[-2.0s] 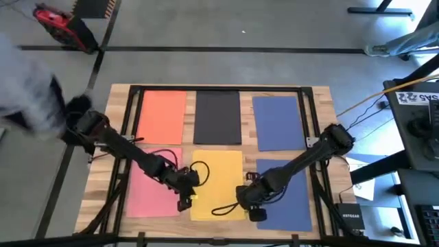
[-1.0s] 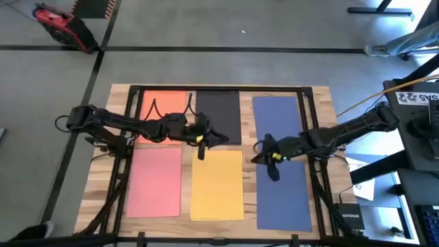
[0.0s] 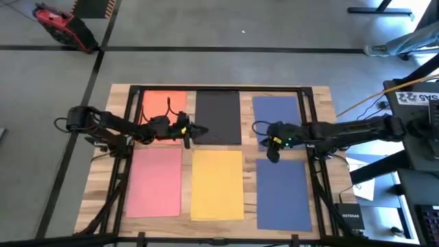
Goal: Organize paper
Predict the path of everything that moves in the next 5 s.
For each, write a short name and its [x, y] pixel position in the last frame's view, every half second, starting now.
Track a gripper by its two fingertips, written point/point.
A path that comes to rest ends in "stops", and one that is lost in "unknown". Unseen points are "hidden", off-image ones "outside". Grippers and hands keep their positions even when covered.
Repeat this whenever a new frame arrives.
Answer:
blue paper sheet: [278, 123] [278, 123] [278, 123] [277, 123] [272, 129] [275, 149] [279, 171] [284, 184] [285, 189] stops
left gripper: [209, 129]/[209, 130] [206, 117]/[205, 119] [205, 117]/[205, 120] [205, 119]/[204, 121] [205, 121]/[204, 122] [205, 122]/[204, 123] [205, 123]/[204, 124] [205, 123]/[204, 124] [205, 123]/[204, 124] [205, 121]/[204, 123] [205, 118]/[204, 120]
right gripper: [259, 142]/[259, 144] [261, 148]/[263, 151] [262, 148]/[264, 152] [263, 150]/[264, 152] [266, 154]/[267, 155] [272, 171]/[274, 172] [276, 192]/[278, 192] [279, 207]/[281, 207] [278, 214]/[280, 215] [270, 211]/[274, 213] [260, 203]/[265, 207]

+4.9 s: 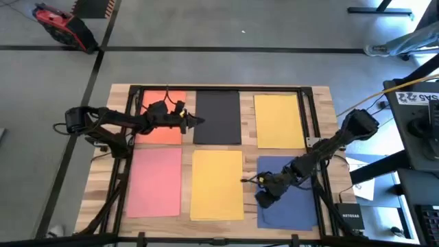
left gripper: [205, 119]/[204, 121] [204, 110]/[203, 112] [203, 105]/[202, 106] [203, 106]/[202, 107] [203, 108]/[203, 110] [203, 111]/[203, 112] stops
right gripper: [261, 204]/[267, 208] [255, 201]/[259, 204] [252, 199]/[255, 202] [255, 202]/[257, 204] [260, 212]/[263, 215] [266, 222]/[268, 225] [275, 230]/[277, 233] [276, 233]/[279, 235] [276, 233]/[279, 235] [276, 230]/[279, 232] [275, 227]/[278, 229]

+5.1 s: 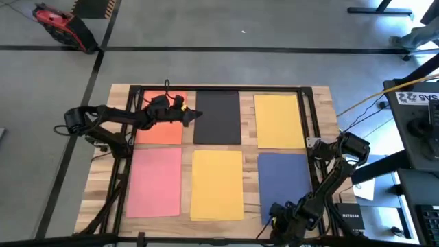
yellow paper sheet: [279, 121] [279, 121] [279, 121] [279, 121] [279, 121] [279, 121] [279, 121] [279, 121] [280, 120] [270, 128] [261, 137]
left gripper: [203, 113]/[203, 114] [204, 115]/[204, 117] [204, 118]/[204, 120] [205, 121]/[204, 123] [205, 120]/[205, 122] [205, 120]/[205, 122] [204, 121]/[204, 122] [204, 121]/[204, 123] [204, 122]/[204, 123] [207, 113]/[207, 114] [209, 104]/[209, 105]
right gripper: [275, 226]/[278, 228] [265, 215]/[268, 217] [255, 205]/[258, 207] [242, 185]/[244, 187] [251, 146]/[253, 149] [264, 144]/[266, 149] [265, 146]/[266, 150] [264, 147]/[265, 150] [264, 147]/[265, 149] [253, 146]/[254, 149] [242, 146]/[244, 148]

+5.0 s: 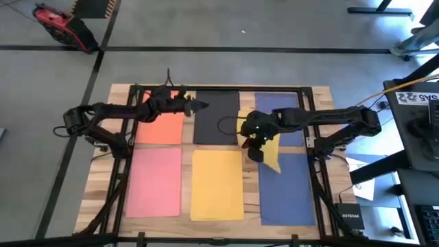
yellow paper sheet: [261, 137] [240, 164] [225, 181] [220, 185] stops
left gripper: [209, 104]/[209, 105] [208, 94]/[207, 96] [206, 93]/[205, 94] [204, 93]/[204, 94] [204, 94]/[204, 95] [204, 95]/[204, 96] [204, 96]/[204, 98] [204, 98]/[204, 99] [204, 99]/[204, 101] stops
right gripper: [242, 146]/[244, 148] [222, 175]/[223, 177] [205, 193]/[207, 195] [204, 200]/[205, 201] [206, 199]/[208, 201] [206, 200]/[209, 201] [209, 195]/[214, 196] [219, 182]/[223, 183] [229, 168]/[233, 171] [244, 164]/[248, 166] [258, 158]/[262, 161]

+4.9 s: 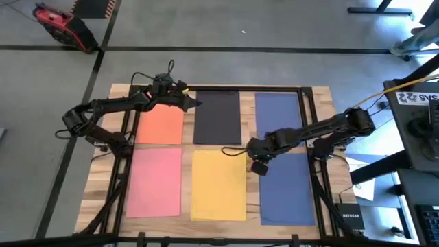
blue paper sheet: [279, 119] [279, 119] [279, 119] [279, 119] [279, 119] [279, 119] [276, 120] [276, 135] [279, 155] [283, 174] [284, 183]
right gripper: [257, 160]/[261, 163] [262, 153]/[265, 156] [264, 153]/[267, 155] [263, 155]/[267, 158] [259, 150]/[262, 153] [256, 145]/[258, 148] [253, 143]/[254, 145] [258, 153]/[260, 155] [262, 175]/[264, 176] [264, 199]/[266, 200] [265, 209]/[268, 210]

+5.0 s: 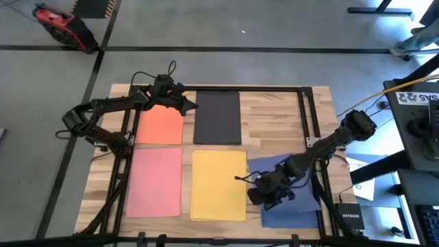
left gripper: [199, 106]/[198, 107] [199, 106]/[198, 107] [199, 106]/[198, 107] [199, 106]/[198, 107] [198, 106]/[198, 108] [198, 106]/[198, 108] [198, 106]/[198, 108] [198, 106]/[198, 108] [198, 107]/[197, 109] [198, 109]/[197, 111] [190, 137]/[188, 139]
right gripper: [265, 209]/[268, 210] [263, 205]/[269, 207] [259, 172]/[264, 174] [259, 147]/[262, 150] [261, 147]/[264, 149] [262, 154]/[265, 156] [261, 155]/[264, 156] [256, 162]/[259, 164] [257, 163]/[259, 165] [255, 163]/[258, 165] [250, 163]/[252, 165]

